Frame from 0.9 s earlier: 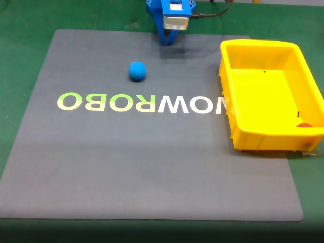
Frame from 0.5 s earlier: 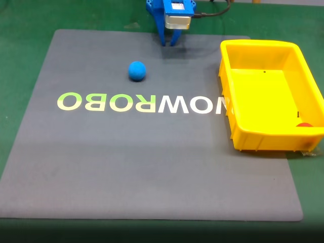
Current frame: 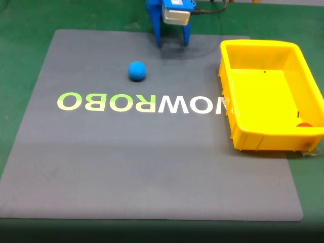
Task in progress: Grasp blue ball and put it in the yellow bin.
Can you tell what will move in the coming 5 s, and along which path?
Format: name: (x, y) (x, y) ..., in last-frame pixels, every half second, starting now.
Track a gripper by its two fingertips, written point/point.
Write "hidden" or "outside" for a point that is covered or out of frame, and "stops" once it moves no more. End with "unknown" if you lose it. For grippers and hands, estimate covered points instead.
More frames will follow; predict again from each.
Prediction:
blue ball: (137, 70) (137, 70) (137, 70) (137, 70) (137, 70) (135, 70) (131, 70) (133, 64) (169, 45) (210, 37) (250, 30)
blue robot gripper: (159, 45)/(186, 45) (142, 40)/(173, 43) (130, 48)/(162, 51) (121, 59)/(153, 62) (121, 70)/(152, 73) (123, 76)/(147, 78) (122, 76)/(139, 78) (125, 70)/(142, 72) (159, 53)/(178, 55) (201, 47)/(219, 46) (244, 40)/(259, 37)

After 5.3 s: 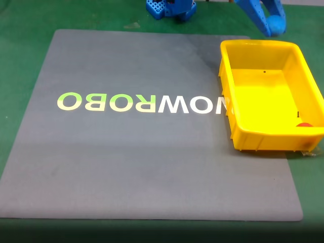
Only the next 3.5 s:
blue ball: (275, 25) (269, 83) (284, 97) (288, 98) stops
blue robot gripper: (269, 36)/(283, 32) (267, 39)/(295, 24) (228, 28)/(251, 24) (203, 31)/(220, 29) (185, 37)/(197, 37) (167, 44)/(173, 44) (163, 45)/(168, 45) (163, 46)/(169, 46)

